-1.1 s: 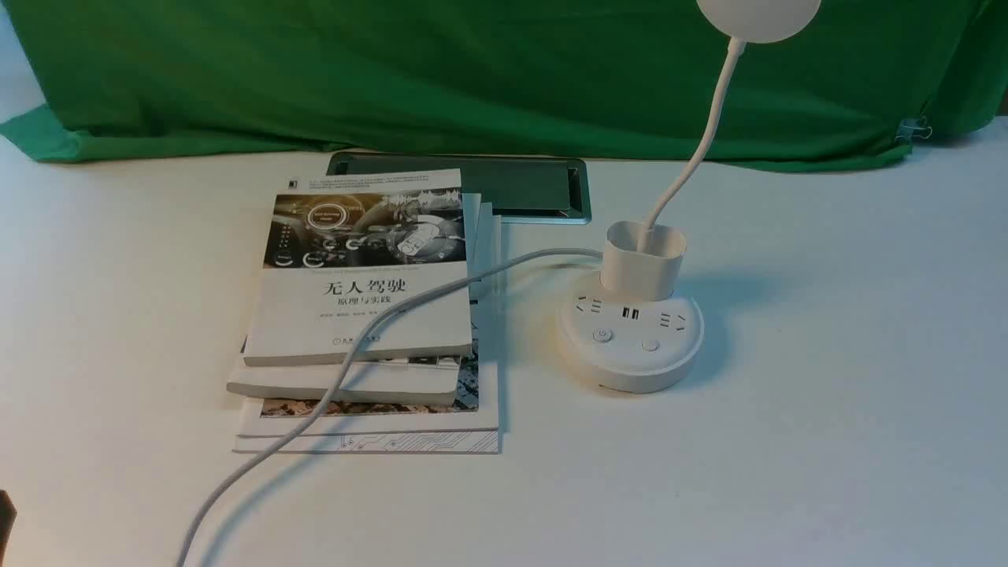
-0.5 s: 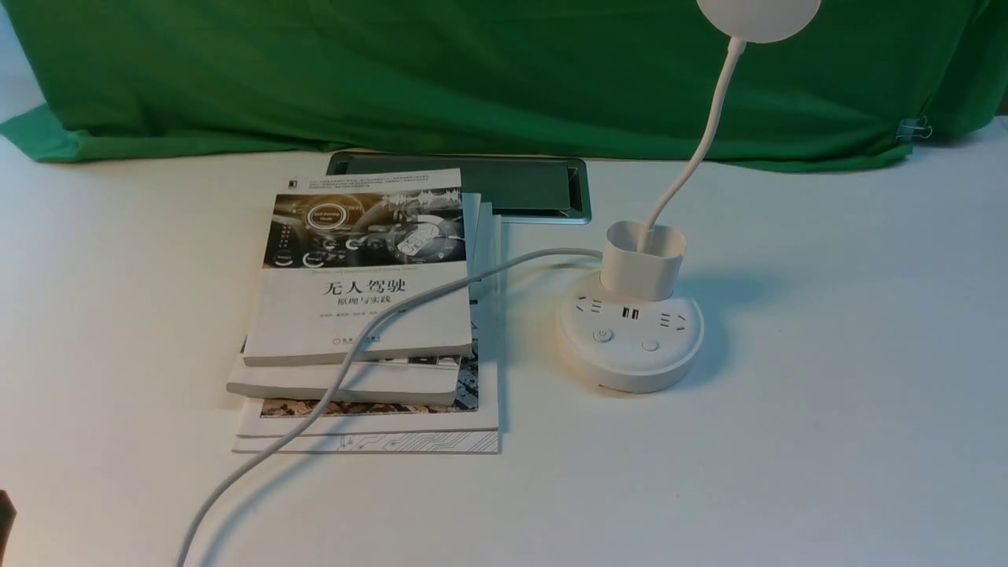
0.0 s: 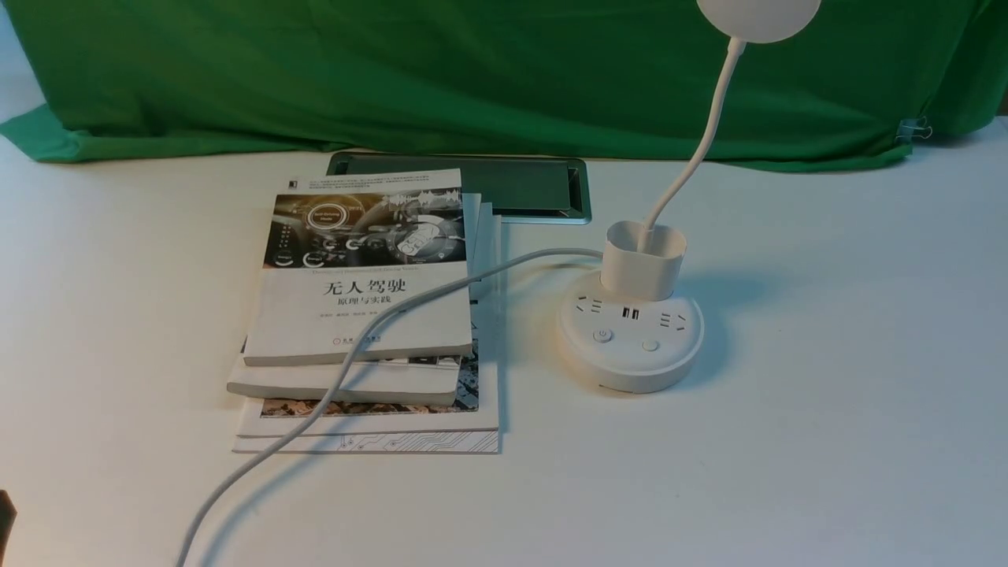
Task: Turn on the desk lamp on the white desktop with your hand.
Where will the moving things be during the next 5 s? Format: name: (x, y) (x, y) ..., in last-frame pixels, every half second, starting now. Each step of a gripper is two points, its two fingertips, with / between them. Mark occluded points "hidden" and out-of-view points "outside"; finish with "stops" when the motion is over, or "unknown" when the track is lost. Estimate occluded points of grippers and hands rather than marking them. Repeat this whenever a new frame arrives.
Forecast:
robot's right gripper: outside outside outside outside outside (957, 306)/(961, 303) (794, 312)/(796, 309) (698, 306)/(701, 304) (656, 318)/(658, 315) (641, 336)/(643, 334) (644, 338)/(647, 336)

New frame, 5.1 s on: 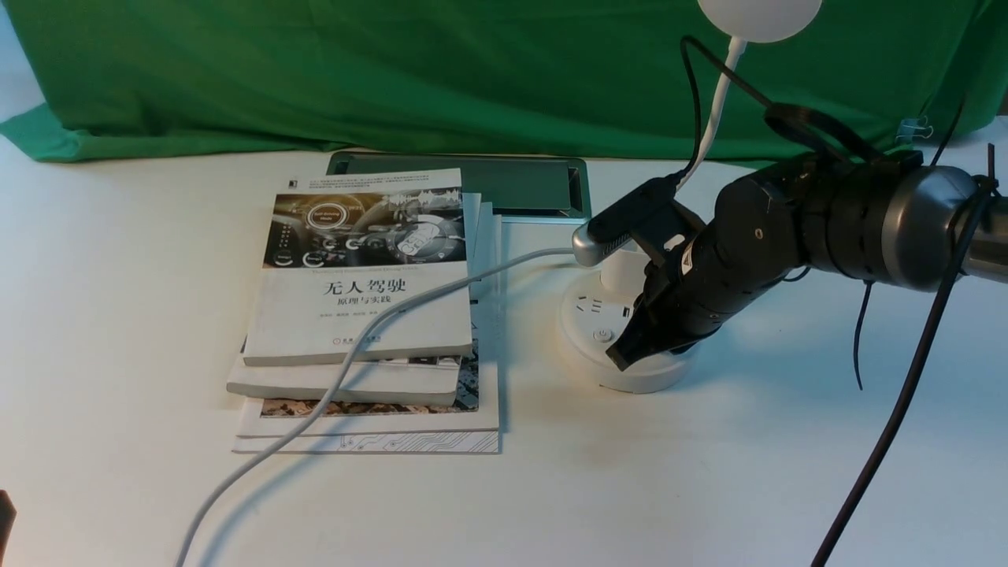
robot's right gripper: (644, 339)/(647, 337) (654, 298)/(657, 296) (758, 304)/(762, 301) outside outside outside outside outside outside stops

